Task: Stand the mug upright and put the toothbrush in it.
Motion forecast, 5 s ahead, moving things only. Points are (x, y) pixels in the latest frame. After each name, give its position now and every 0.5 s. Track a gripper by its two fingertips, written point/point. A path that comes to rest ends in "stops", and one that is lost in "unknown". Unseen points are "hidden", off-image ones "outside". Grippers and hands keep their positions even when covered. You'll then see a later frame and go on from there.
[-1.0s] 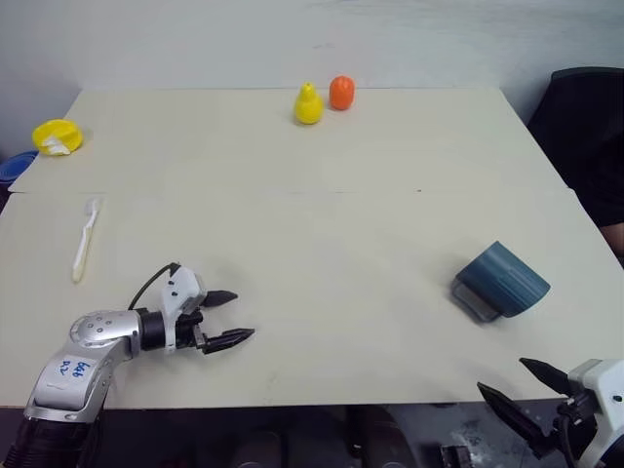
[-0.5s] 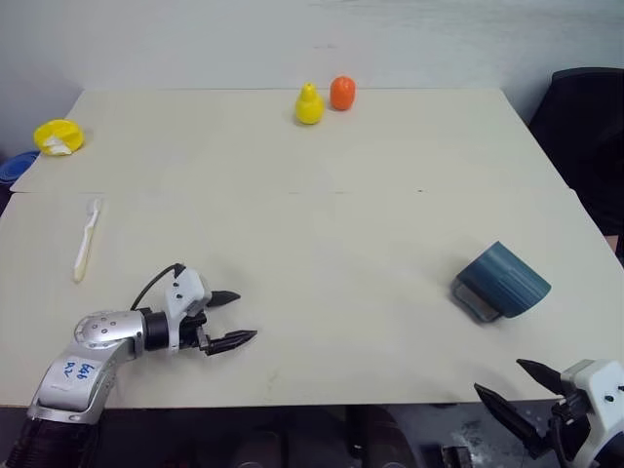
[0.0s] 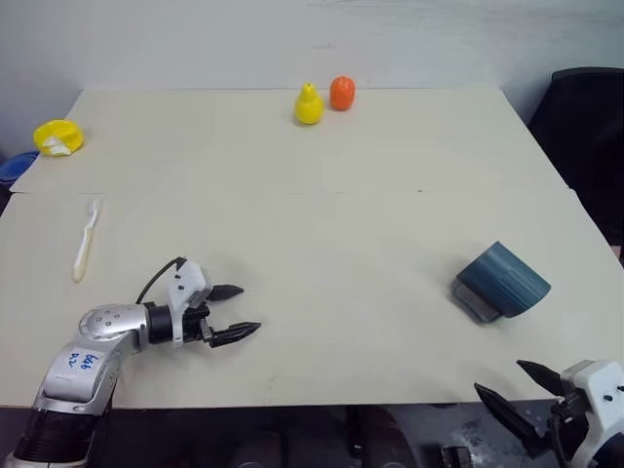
blue mug: (501, 282) (501, 282) (501, 282) (501, 282) (384, 202) (288, 207) (323, 222) (344, 228) (349, 229) stops
left gripper: (244, 290)/(261, 324) (318, 274)/(322, 321) (347, 279)/(344, 329) (354, 276)/(351, 327) (274, 231)/(291, 269) (216, 236)/(244, 272) (231, 230)/(255, 268) (243, 224)/(263, 262) (131, 259)/(168, 286) (0, 304)/(33, 318) (58, 243)/(69, 245)
right gripper: (516, 361)/(474, 383) (477, 327)/(444, 339) (474, 289)/(453, 298) (468, 279)/(457, 287) (358, 210)/(349, 214) (266, 222)/(259, 227) (297, 245)/(280, 255) (317, 256)/(293, 279) (356, 267)/(340, 306) (382, 279)/(377, 337) (395, 232)/(382, 292)

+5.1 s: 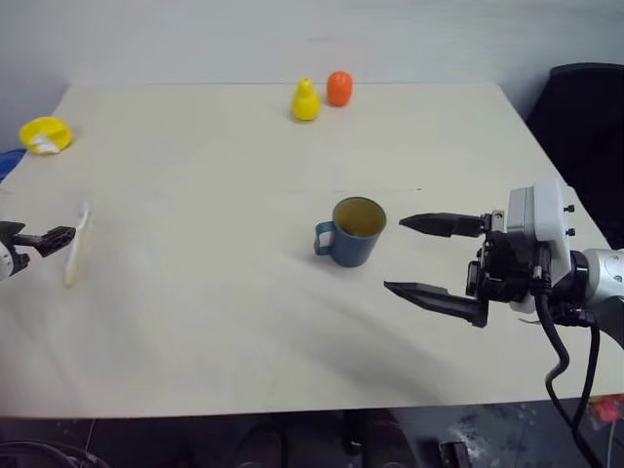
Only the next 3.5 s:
white toothbrush: (85, 241) (79, 243) (75, 245) (106, 218) (230, 101) (375, 117) (385, 149) (374, 189)
left gripper: (70, 231)/(76, 230) (77, 239)/(81, 234) (81, 248)/(85, 244) (117, 228)/(122, 227) (229, 105)/(236, 109) (371, 133)/(378, 137) (380, 161)/(386, 167) (333, 167)/(342, 195)
right gripper: (398, 222)/(383, 283) (426, 206)/(399, 265) (449, 201)/(415, 259) (456, 212)/(422, 268) (488, 220)/(449, 260) (500, 232)/(449, 263) (511, 228)/(456, 254) (505, 226)/(453, 253)

